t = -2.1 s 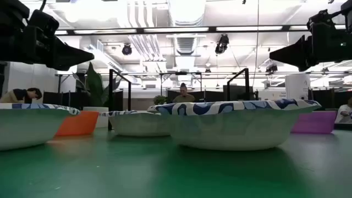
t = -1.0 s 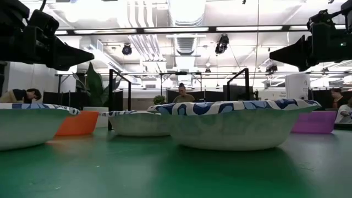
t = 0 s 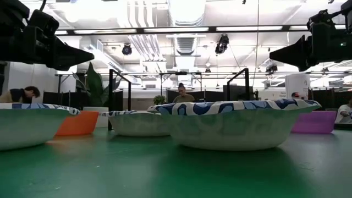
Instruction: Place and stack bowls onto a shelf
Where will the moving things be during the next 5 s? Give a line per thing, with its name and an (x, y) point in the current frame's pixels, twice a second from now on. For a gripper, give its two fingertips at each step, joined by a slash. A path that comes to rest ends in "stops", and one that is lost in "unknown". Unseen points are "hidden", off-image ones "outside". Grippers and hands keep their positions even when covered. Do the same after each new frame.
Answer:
yellow plastic bowl: hidden hidden hidden hidden hidden hidden hidden hidden hidden (191, 75) (151, 76)
robot's left gripper: (92, 57)/(91, 56) (92, 57)/(90, 56) (86, 16)/(85, 13) (85, 12)/(83, 9) (87, 18)/(85, 14) (84, 14)/(82, 9) outside outside outside outside outside
robot's right gripper: (268, 67)/(268, 68) (268, 67)/(268, 68) (268, 33)/(266, 36) (245, 39)/(245, 41) (234, 59)/(234, 60) (242, 89)/(242, 89) (229, 93)/(229, 92) (228, 117)/(228, 115) (229, 122)/(229, 122) (184, 71)/(184, 71) (144, 74)/(144, 74)

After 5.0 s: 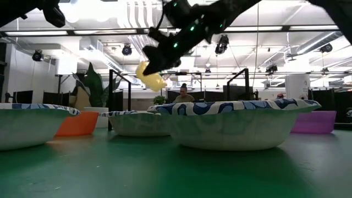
yellow plastic bowl: (151, 76) (147, 91) (146, 103) (149, 105) stops
blue-patterned paper bowl: (144, 123) (144, 123) (144, 123) (144, 123) (144, 123) (144, 123) (144, 123) (143, 123) (140, 121) (156, 69) (186, 83)
robot's right gripper: (144, 74)/(144, 74) (133, 94)/(133, 94) (133, 95)/(136, 94) (140, 77)/(145, 78) (138, 67)/(144, 72) (132, 78)/(138, 83) (128, 105)/(134, 107) (126, 123)/(131, 123) (129, 117)/(129, 117) (148, 53)/(148, 53) (182, 66)/(182, 66)

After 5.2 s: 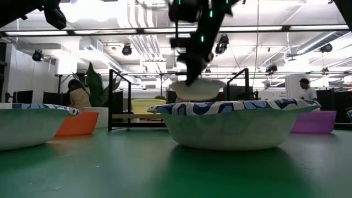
blue-patterned paper bowl: (197, 89) (205, 105) stops
purple plastic bowl: (310, 122) (310, 122) (310, 122) (310, 122) (310, 122) (310, 122) (308, 122) (307, 122) (300, 122) (258, 105) (191, 67)
robot's right gripper: (188, 86)/(188, 86) (195, 104)/(195, 104) (191, 104)/(193, 103) (187, 64)/(192, 66) (242, 68)/(246, 71) (286, 108)/(293, 106) (283, 112)/(289, 111) (274, 118)/(280, 117) (280, 127)/(282, 126) (253, 105)/(253, 105) (173, 47)/(173, 47)

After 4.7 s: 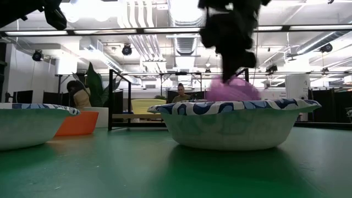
purple plastic bowl: (233, 93) (162, 50) (157, 68) (154, 81) (154, 84) (156, 91) (155, 100) (155, 105) stops
robot's right gripper: (223, 84)/(223, 84) (158, 38)/(159, 38) (149, 63)/(149, 63) (146, 73)/(147, 73) (146, 78)/(146, 78) (148, 85)/(149, 85) (146, 80)/(151, 81) (154, 61)/(157, 65) (199, 79)/(198, 82) (204, 89)/(204, 92) (211, 109)/(209, 111)

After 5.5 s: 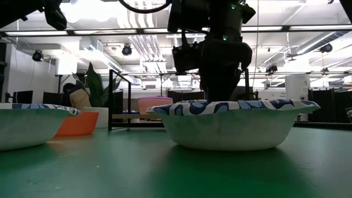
blue-patterned paper bowl: (232, 124) (218, 107) (204, 89) (194, 77) (197, 86) (202, 104) stops
robot's left gripper: outside outside outside outside outside outside outside outside outside (112, 51)/(113, 47) (81, 101)/(85, 100)
robot's right gripper: (212, 123)/(211, 124) (198, 90)/(198, 90) (182, 52)/(182, 52) (204, 72)/(204, 72) (205, 78)/(205, 78) (205, 76)/(209, 77) (196, 59)/(197, 63) (197, 37)/(196, 43) (224, 12)/(220, 18) (243, 4)/(237, 10) (246, 15)/(240, 20)

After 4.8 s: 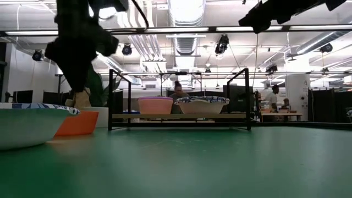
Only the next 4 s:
orange plastic bowl: (73, 123) (73, 123) (73, 123) (79, 117) (162, 47) (156, 75) (154, 88) (154, 99) (155, 102)
robot's left gripper: (77, 92)/(79, 91) (82, 106)/(88, 106) (85, 119)/(88, 121) (85, 105)/(85, 105) (153, 36)/(153, 36) (155, 70)/(155, 70) (155, 86)/(155, 86) (154, 87)/(154, 88) (157, 68)/(157, 67)

